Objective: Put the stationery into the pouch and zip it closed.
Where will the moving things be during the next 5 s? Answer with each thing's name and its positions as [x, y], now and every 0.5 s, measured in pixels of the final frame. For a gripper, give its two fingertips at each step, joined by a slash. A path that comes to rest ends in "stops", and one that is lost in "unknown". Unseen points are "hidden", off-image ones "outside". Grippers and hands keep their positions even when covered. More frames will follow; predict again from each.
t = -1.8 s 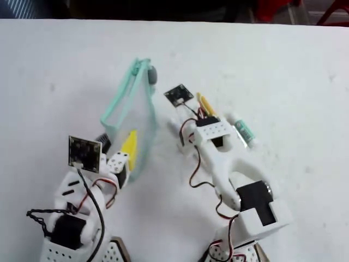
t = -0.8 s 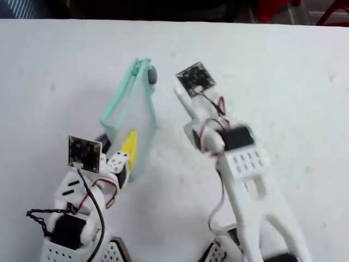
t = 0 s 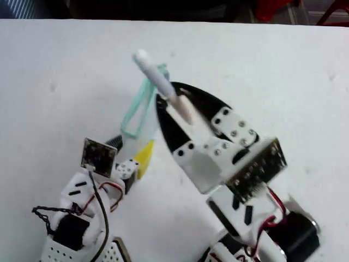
pale lavender pen: [165, 87] [124, 64] [118, 75] hidden hidden hidden hidden hidden hidden hidden hidden
right gripper: [157, 94]/[171, 82] [117, 71]/[130, 63] [112, 83]/[125, 75] [120, 96]/[144, 77] [168, 87]/[195, 76] [208, 100]/[231, 97] [209, 118]/[227, 114] [210, 114]/[226, 110] [210, 113]/[225, 110] [210, 115]/[225, 111] [210, 116]/[224, 112]

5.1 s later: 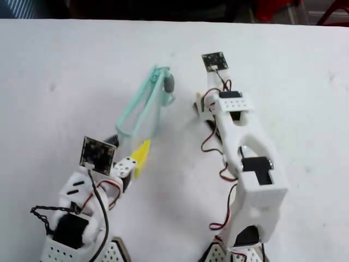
yellow pen: [218, 122] [215, 122] [214, 123] [212, 124] [212, 124] [213, 125] [213, 125] [215, 125] [212, 124] [205, 116] [192, 95]
red and black pen: [214, 128] [213, 129] [210, 130] [206, 131] [205, 132] [205, 133] [205, 133] [205, 133] [206, 134] [206, 134] hidden
right gripper: [209, 116]/[224, 112] [208, 117]/[222, 114] [206, 118]/[220, 114] [204, 119]/[217, 114] [203, 118]/[214, 113] [204, 115]/[212, 112] [206, 114]/[212, 112] [208, 112]/[215, 110] [205, 110]/[213, 108] [197, 102]/[207, 99] [182, 88]/[195, 83]

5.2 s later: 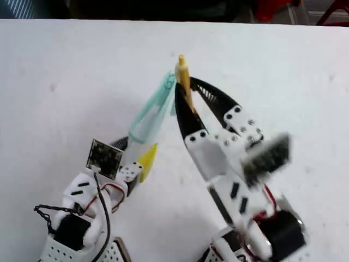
teal mesh zipper pouch: [151, 116] [151, 116] [151, 116] [149, 116] [147, 115] [139, 116] stops
yellow pen: [187, 87] [125, 69] [133, 90] hidden hidden hidden hidden hidden hidden hidden hidden
left gripper: [153, 139]/[157, 144] [153, 139]/[157, 144] [152, 139]/[157, 144] [149, 138]/[154, 142] [148, 136]/[153, 140] [140, 131]/[145, 135] [136, 129]/[141, 132] [138, 131]/[143, 134] stops
right gripper: [177, 82]/[190, 77] [113, 65]/[125, 57] [125, 89]/[138, 78] [136, 100]/[162, 76] [168, 90]/[192, 77] [200, 100]/[218, 96] [199, 118]/[214, 113] [197, 124]/[211, 119] stops

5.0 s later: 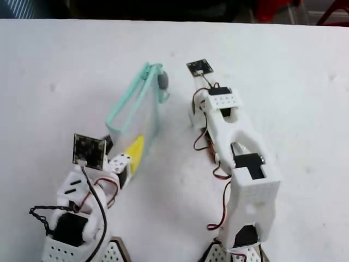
teal mesh zipper pouch: [137, 117] [137, 117] [137, 117] [137, 117] [137, 117] [137, 117] [137, 117] [137, 117] [139, 116] [145, 114] [146, 114]
red and black pen: [206, 134] [206, 134] [206, 134] [208, 133] [210, 134] [208, 133] [206, 133] [210, 131] [214, 127] [199, 112] [162, 79]
left gripper: [139, 132]/[144, 135] [139, 132]/[144, 135] [140, 132]/[145, 135] [140, 132]/[145, 135] [140, 132]/[145, 135] [140, 132]/[145, 135] [140, 132]/[145, 135] [140, 132]/[145, 136] [141, 133]/[146, 136] [147, 136]/[152, 140] [148, 136]/[153, 140]
right gripper: [197, 126]/[209, 121] [198, 126]/[208, 122] [199, 125]/[206, 122] [202, 121]/[208, 119] [202, 121]/[209, 119] [200, 121]/[207, 118] [198, 120]/[205, 118] [203, 118]/[209, 116] [208, 117]/[215, 115] [193, 108]/[202, 104] [154, 77]/[164, 71]

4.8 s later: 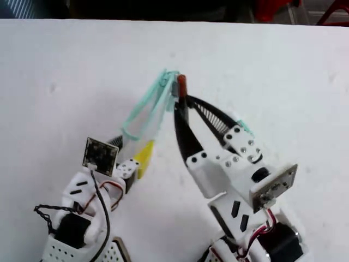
red and black pen: [184, 103] [143, 61] [143, 77] [147, 99] hidden hidden hidden hidden hidden hidden hidden
right gripper: [176, 102]/[187, 96] [135, 58]/[146, 53] [134, 73]/[146, 68] [139, 88]/[155, 78] [146, 89]/[173, 73] [206, 66]/[231, 62] [243, 85]/[262, 83] [244, 117]/[259, 111] [242, 123]/[256, 117] [236, 126]/[251, 118] [232, 128]/[247, 120]

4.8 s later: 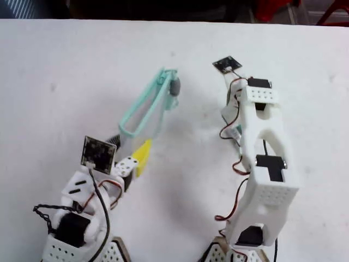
green and white glue stick: [241, 133] [241, 134] [241, 134] [241, 135] [242, 132] [247, 118] [251, 105] [254, 97] hidden hidden hidden
right gripper: [232, 128]/[247, 120] [232, 128]/[246, 121] [232, 128]/[246, 122] [233, 127]/[245, 122] [235, 124]/[245, 120] [240, 111]/[250, 107] [244, 98]/[255, 94] [241, 89]/[253, 85] [224, 86]/[240, 80] [200, 83]/[218, 75] [163, 80]/[182, 70]

